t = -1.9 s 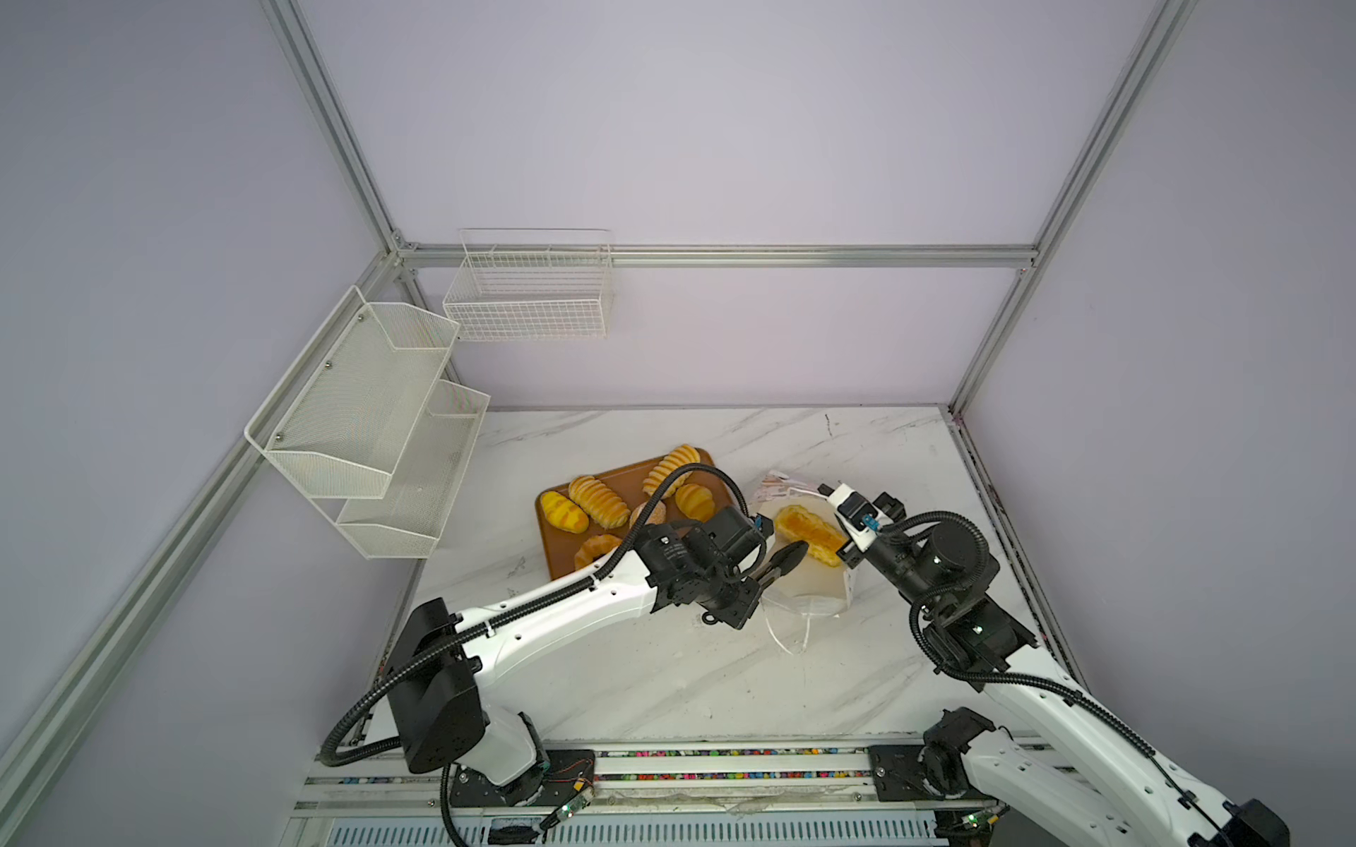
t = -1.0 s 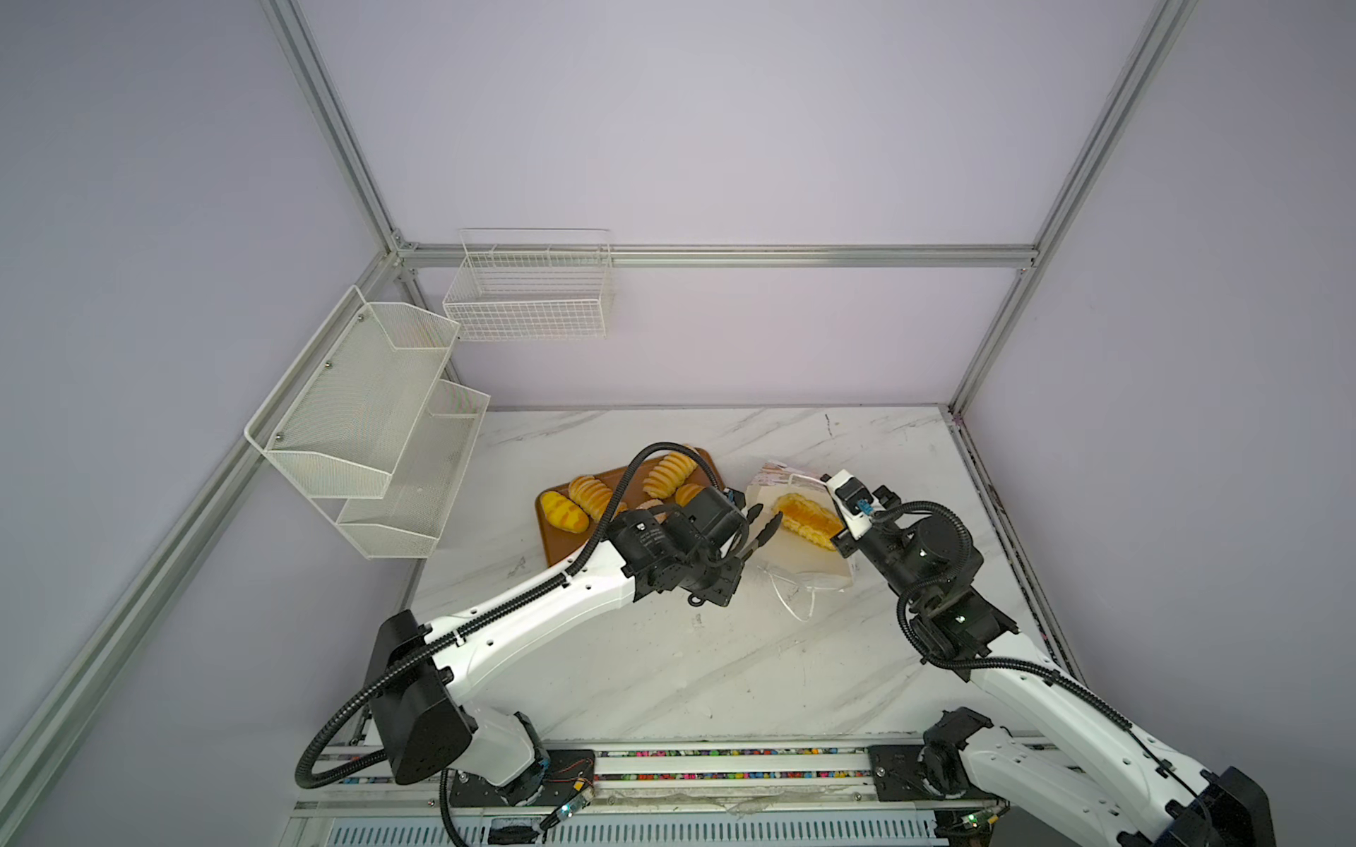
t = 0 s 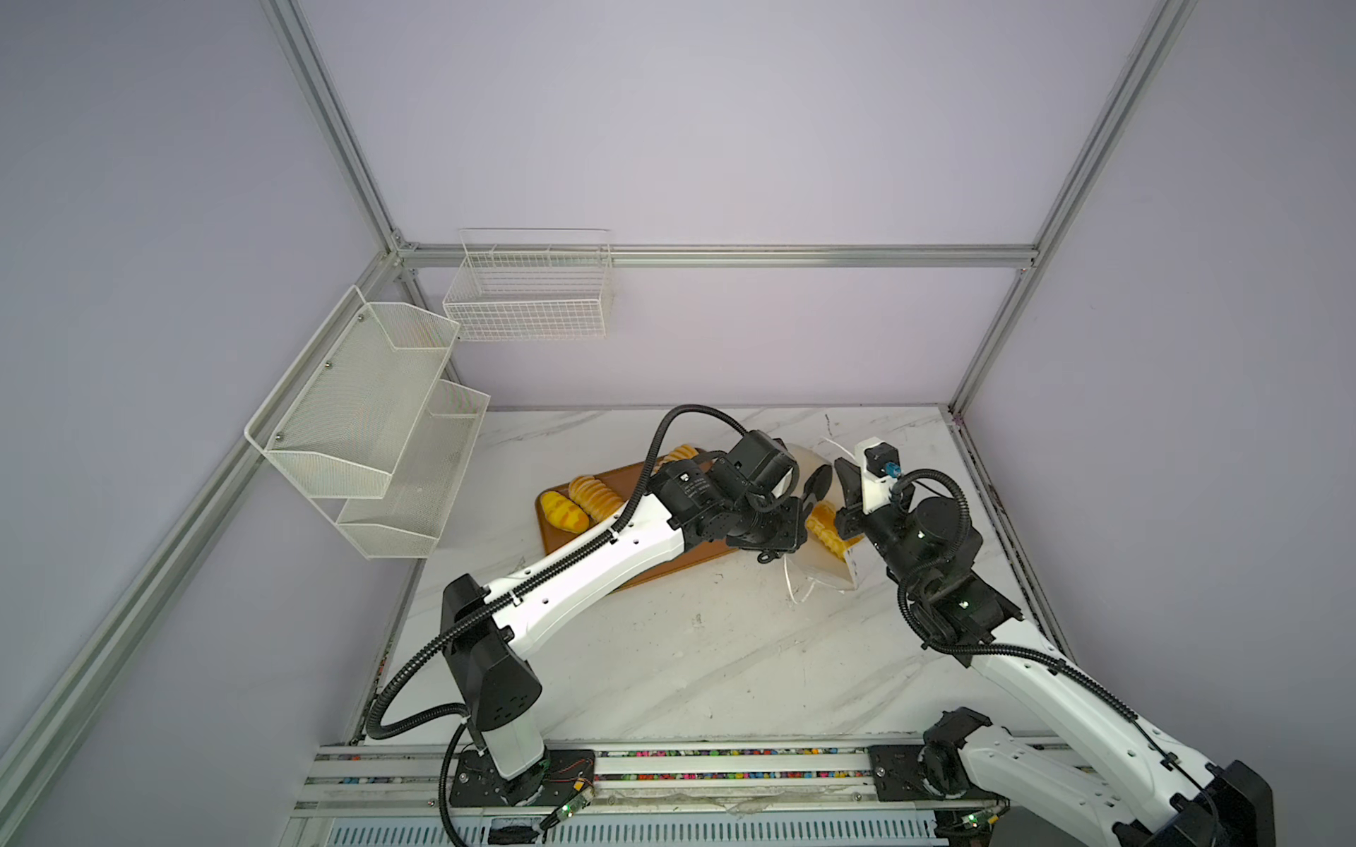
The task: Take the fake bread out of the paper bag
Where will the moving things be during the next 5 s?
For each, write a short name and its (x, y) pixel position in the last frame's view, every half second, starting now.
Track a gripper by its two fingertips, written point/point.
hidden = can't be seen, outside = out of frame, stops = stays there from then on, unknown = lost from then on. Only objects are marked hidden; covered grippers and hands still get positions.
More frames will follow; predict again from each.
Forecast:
patterned paper bag: (816, 523) (812, 527) (811, 533) (815, 544) stops
black metal tongs: (797, 512) (804, 529) (809, 544) (806, 555) (807, 563) (813, 569) (821, 569) (824, 563) (820, 560) (803, 555) (785, 568)
robot's left gripper: (791, 537)/(806, 537) (804, 552)/(818, 552) (810, 566)/(824, 565) (793, 581)/(812, 578) (792, 581)/(815, 576) (794, 588)/(818, 584) (798, 598)/(824, 593) (798, 586)/(823, 579) (810, 588)/(825, 584) (794, 561)/(804, 559) (773, 582)/(783, 580)
robot's right gripper: (836, 461)/(836, 461) (827, 463)/(827, 463) (826, 476)/(826, 476) (819, 500)/(820, 500) (810, 504)/(810, 504) (807, 499)/(807, 499) (799, 505)/(799, 505) (788, 507)/(788, 507) (787, 512)/(787, 512) (801, 515)/(801, 515) (804, 518)/(804, 518)

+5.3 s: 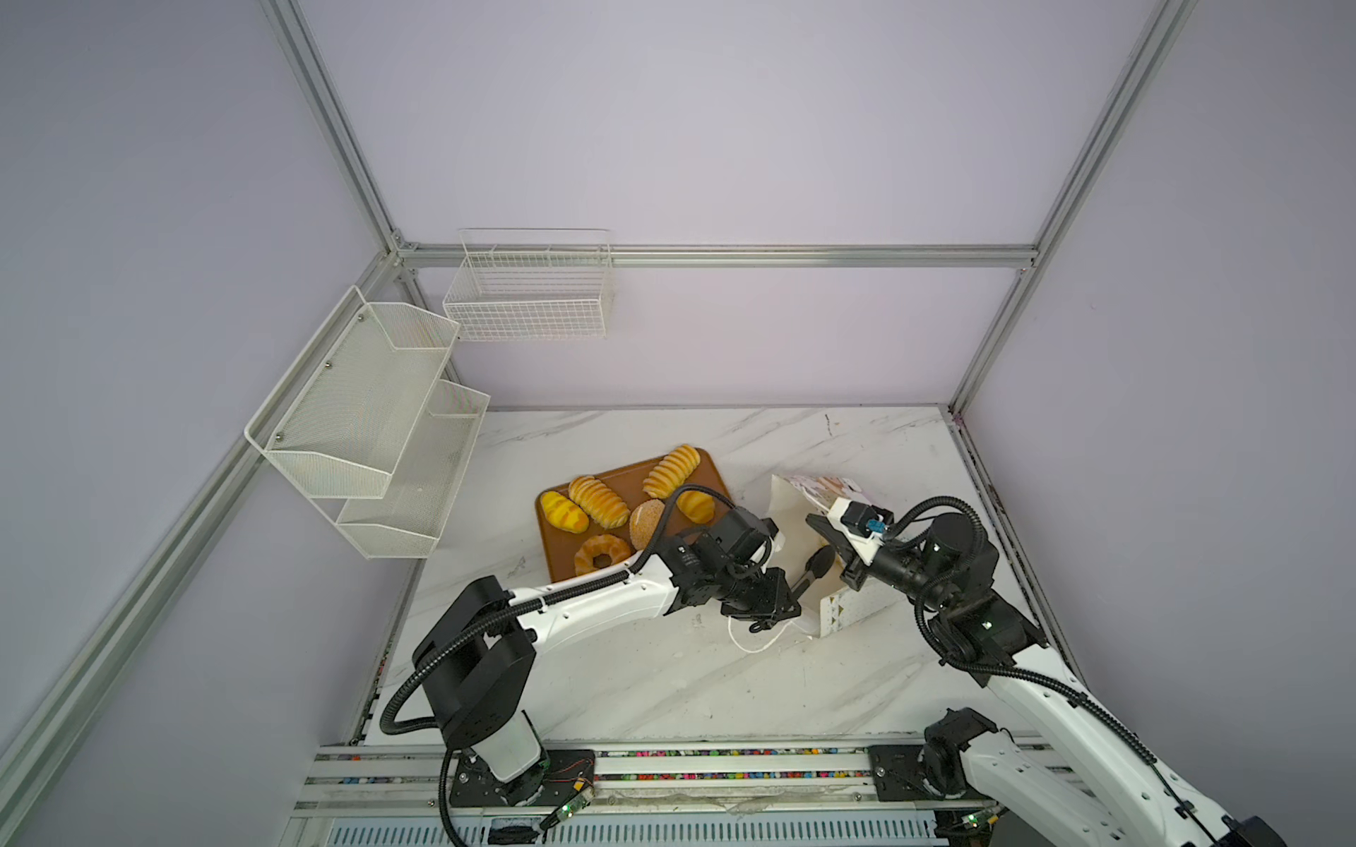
patterned paper bag: (824, 551) (818, 523) (816, 538) (816, 534) (816, 536) (823, 542) (830, 549) (836, 553) (835, 547) (825, 537) (819, 543)
black metal tongs: (794, 589) (803, 563) (801, 553) (797, 555) (792, 563) (805, 563) (819, 563) (829, 563) (819, 555) (787, 543) (762, 558)
robot's left gripper: (787, 611)/(798, 611) (795, 592)/(813, 592) (800, 570)/(817, 566) (795, 574)/(814, 566) (798, 586)/(818, 576) (802, 592)/(820, 582) (814, 585)/(830, 574) (828, 586)/(843, 576) (837, 572)/(844, 567) (797, 564)/(805, 560) (764, 575)/(773, 572)
robot's right gripper: (809, 518)/(809, 518) (791, 486)/(791, 486) (799, 514)/(799, 514) (800, 518)/(800, 518) (799, 519)/(799, 519) (793, 523)/(793, 523) (783, 531)/(783, 531) (776, 538)/(776, 537) (779, 537)/(779, 537) (790, 540)/(790, 540) (793, 535)/(793, 535)

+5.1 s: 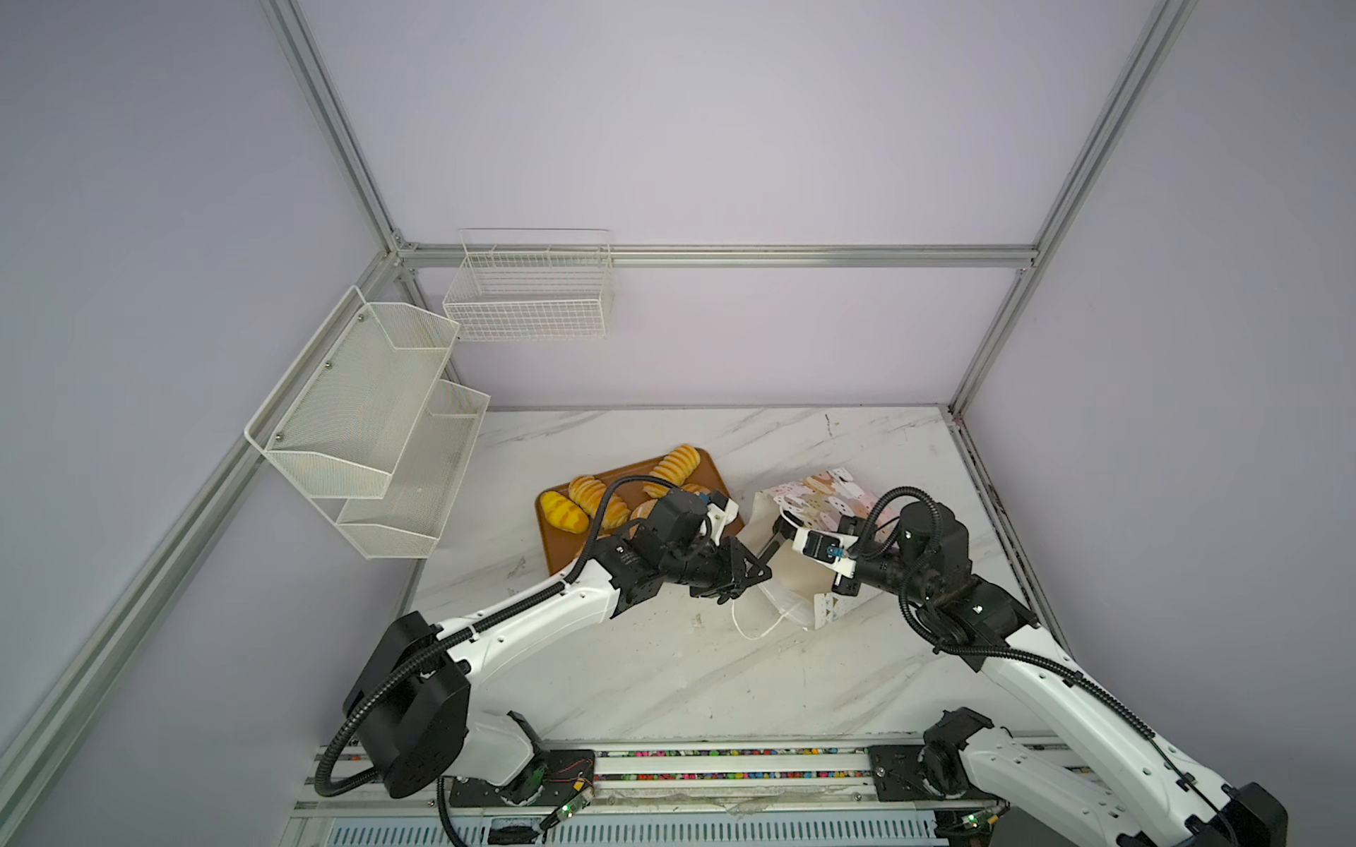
long ridged fake bread: hidden hidden (800, 532) (794, 531) (783, 523) (768, 512) (744, 491) (652, 403) (627, 438) (642, 502) hidden
patterned paper bag: (818, 544) (809, 541) (803, 536) (798, 534) (791, 530) (785, 521) (780, 487) (796, 455) (799, 449) stops
black metal tongs: (756, 561) (745, 559) (738, 558) (739, 552) (739, 550) (734, 546) (710, 536) (630, 478) (618, 498) (644, 546) (682, 551)
robot's left gripper: (760, 577)/(769, 574) (748, 578)/(757, 575) (734, 584)/(744, 582) (732, 579)/(752, 577) (736, 584)/(755, 582) (732, 563)/(742, 562) (700, 565)/(711, 566) (638, 512)/(650, 514) (606, 534)/(620, 533) (634, 578)/(648, 580) (668, 572)/(680, 578)
robot's right gripper: (793, 535)/(793, 535) (789, 526)/(790, 526) (783, 522)/(783, 522) (778, 521)/(778, 521) (770, 527)/(770, 526) (775, 502)/(775, 502) (794, 427)/(794, 427) (817, 383)/(818, 383) (809, 357)/(840, 353) (825, 324)/(863, 320) (843, 329)/(884, 323)

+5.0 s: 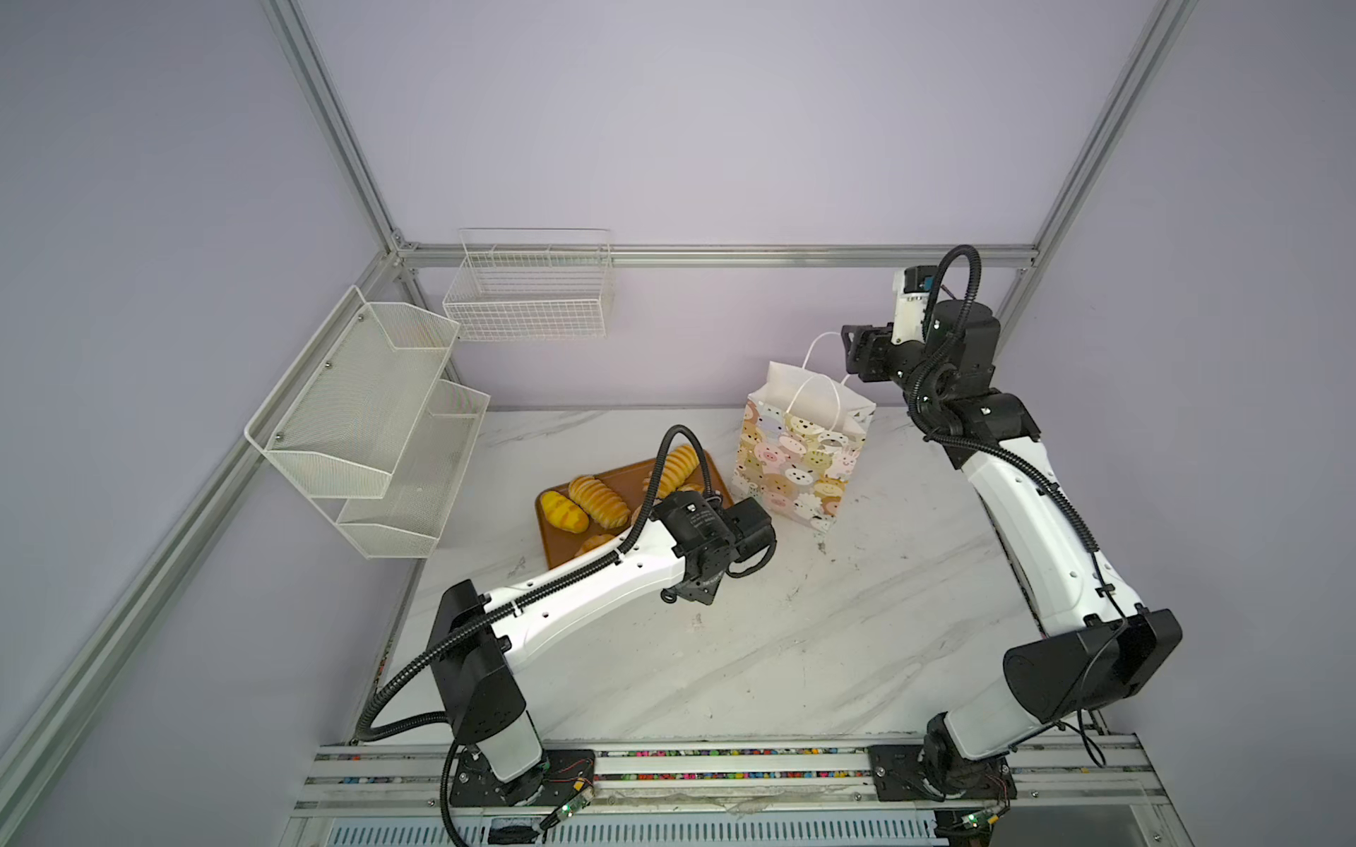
black metal tongs: (682, 551) (693, 555) (703, 560) (709, 564) (714, 570) (784, 606) stops
robot's left gripper: (668, 572)/(680, 578) (678, 574)/(689, 581) (687, 575)/(707, 589) (694, 574)/(718, 589) (722, 581)/(737, 589) (756, 604)/(781, 623) (730, 574)/(771, 603) (513, 534)/(577, 529) (476, 551)/(535, 536) (495, 542)/(548, 529) (512, 536)/(564, 530)
robot's right gripper: (843, 329)/(884, 323) (841, 374)/(881, 368) (837, 375)/(877, 368) (829, 383)/(866, 377) (840, 374)/(881, 366) (912, 386)/(975, 382) (923, 473)/(990, 481) (882, 509)/(936, 517) (864, 503)/(916, 507) (873, 483)/(924, 491) (873, 485)/(923, 493)

